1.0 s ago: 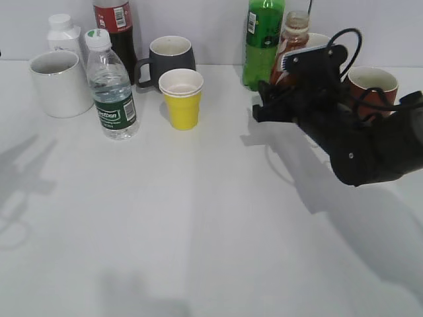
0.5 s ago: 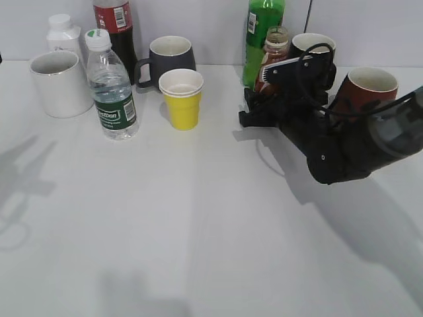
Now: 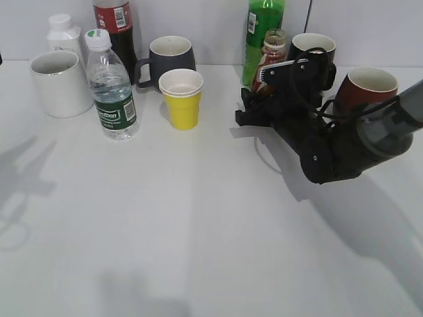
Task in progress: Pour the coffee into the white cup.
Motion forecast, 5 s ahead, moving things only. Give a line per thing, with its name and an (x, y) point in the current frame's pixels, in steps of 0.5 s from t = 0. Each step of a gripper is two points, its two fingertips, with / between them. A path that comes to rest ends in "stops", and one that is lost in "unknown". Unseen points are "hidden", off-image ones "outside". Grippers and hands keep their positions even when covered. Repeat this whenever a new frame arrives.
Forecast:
robot's right gripper: (245, 94)/(272, 88) (243, 94)/(274, 87) (243, 92)/(275, 86) (252, 110)/(285, 103) (264, 95)/(299, 86) (280, 134)/(315, 122) (309, 181)/(346, 167) (362, 209)/(407, 194) outside outside outside

